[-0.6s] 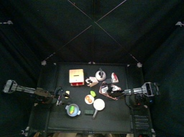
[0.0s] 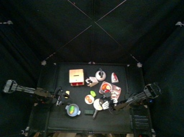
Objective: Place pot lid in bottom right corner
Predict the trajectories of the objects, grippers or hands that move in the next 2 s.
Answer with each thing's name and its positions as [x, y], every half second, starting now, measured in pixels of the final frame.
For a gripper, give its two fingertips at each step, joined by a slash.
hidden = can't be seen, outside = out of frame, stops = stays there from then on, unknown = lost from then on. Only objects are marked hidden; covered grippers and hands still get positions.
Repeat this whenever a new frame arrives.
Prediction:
transparent pot lid: [102, 104] [109, 112] stops
robot's right gripper: [103, 102]/[107, 100] [108, 113]/[112, 111] [109, 113]/[113, 110] stops

